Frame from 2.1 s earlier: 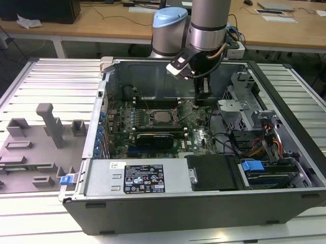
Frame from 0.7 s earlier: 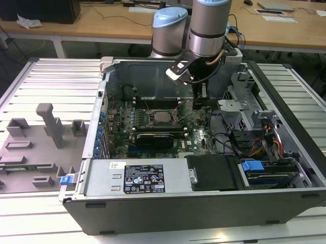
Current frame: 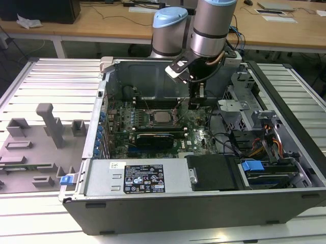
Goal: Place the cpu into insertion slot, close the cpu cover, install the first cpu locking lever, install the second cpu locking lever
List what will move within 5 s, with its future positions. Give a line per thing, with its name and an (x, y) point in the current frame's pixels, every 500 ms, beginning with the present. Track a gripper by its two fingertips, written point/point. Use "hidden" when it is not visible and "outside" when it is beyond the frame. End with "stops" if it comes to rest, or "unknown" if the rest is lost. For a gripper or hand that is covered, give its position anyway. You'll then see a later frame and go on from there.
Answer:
metal cpu cover: (181, 109) (178, 108) (174, 109) (170, 112) (167, 115) (163, 117) stops
gripper: (192, 109)/(192, 109) (190, 109)/(190, 109) (182, 109)/(182, 109) (178, 109)/(178, 109) (176, 109)/(176, 109) (169, 109)/(169, 109) (162, 110)/(162, 110) (159, 113)/(159, 113) stops

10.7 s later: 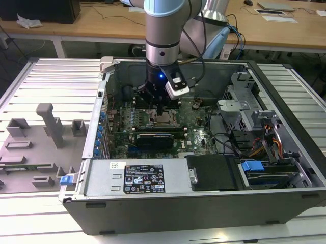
gripper: (160, 114)/(160, 114) (158, 115)/(158, 115) (157, 116)/(156, 116) (155, 117)/(155, 117) (154, 118)/(154, 118) (155, 119)/(154, 119) (155, 119)/(155, 119) (156, 118)/(155, 118) (156, 116)/(155, 116) (157, 116)/(157, 116) (163, 116)/(163, 116)

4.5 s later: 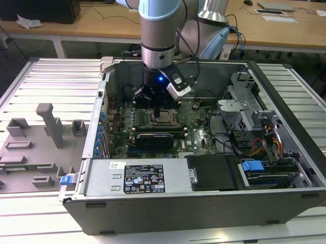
gripper: (157, 116)/(157, 116) (163, 116)/(163, 116) (163, 114)/(163, 114) (164, 112)/(163, 112) (164, 112)/(163, 112) (164, 112)/(163, 112) (164, 112)/(163, 112) (164, 109)/(164, 109) (164, 108)/(164, 108) (161, 108)/(161, 108) (156, 108)/(156, 108)

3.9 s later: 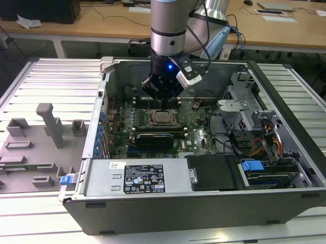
cpu locking lever: (149, 103) (149, 103) (149, 103) (149, 103) (149, 103) (149, 103) (149, 103) (150, 103) (154, 104) (160, 105) (160, 105)
gripper: (164, 108)/(164, 108) (162, 108)/(162, 108) (157, 108)/(156, 108) (150, 108)/(150, 108) (146, 107)/(146, 107) (144, 102)/(144, 102) (144, 97)/(144, 97) (147, 97)/(147, 97) (151, 98)/(150, 98) (155, 98)/(155, 98) (159, 98)/(159, 98)

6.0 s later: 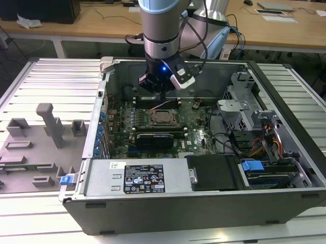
gripper: (163, 99)/(163, 99) (164, 100)/(163, 100) (163, 103)/(163, 103) (163, 102)/(163, 102) (164, 104)/(163, 104) (164, 104)/(164, 105) stops

